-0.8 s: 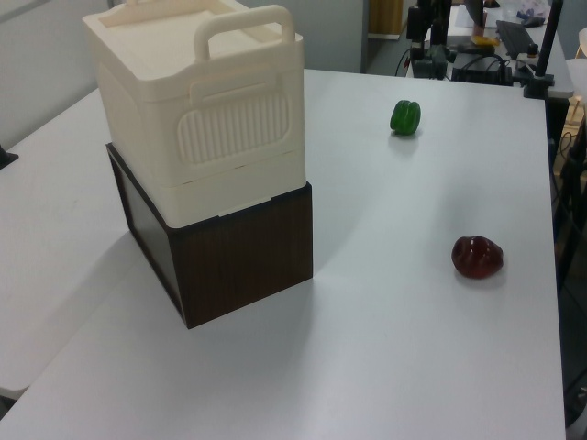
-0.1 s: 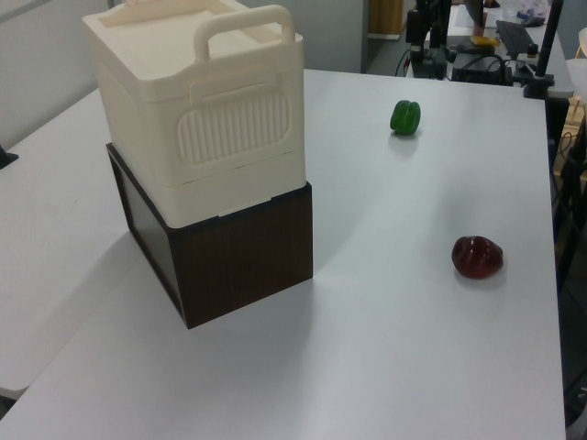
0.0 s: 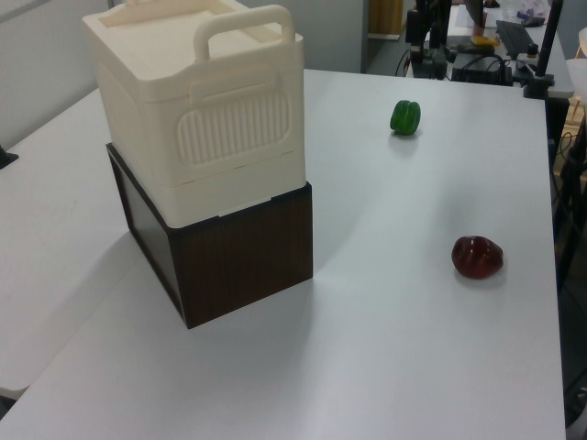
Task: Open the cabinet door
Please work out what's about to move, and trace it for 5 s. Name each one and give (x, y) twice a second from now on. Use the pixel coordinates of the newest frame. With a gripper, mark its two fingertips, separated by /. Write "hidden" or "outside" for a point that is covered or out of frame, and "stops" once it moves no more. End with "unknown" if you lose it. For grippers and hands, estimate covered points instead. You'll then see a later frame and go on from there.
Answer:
gripper: (433, 47)/(417, 61) (432, 50)/(416, 64) (421, 63)/(412, 77) (393, 52)/(399, 64) (340, 70)/(348, 82) (318, 87)/(327, 100) (304, 105)/(315, 117) (293, 108)/(296, 113) (293, 110)/(295, 113) (295, 110)/(298, 113) (323, 100)/(326, 103)

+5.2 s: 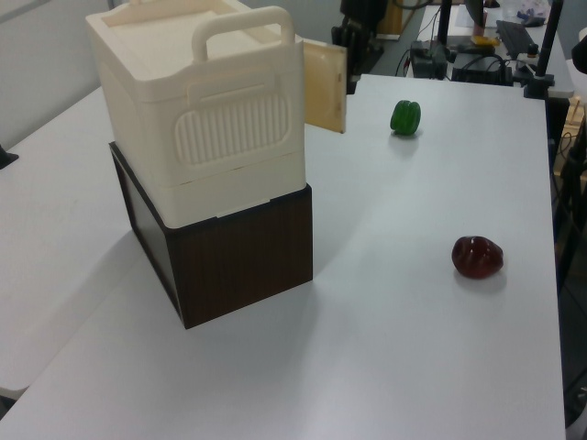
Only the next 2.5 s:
cream cabinet door: (305, 81) (320, 69) (322, 60) (319, 57) stops
gripper: (342, 90)/(346, 93) (380, 70)/(386, 73) (395, 51)/(405, 59) (421, 42)/(417, 54) (438, 45)/(421, 57) (443, 50)/(424, 63)

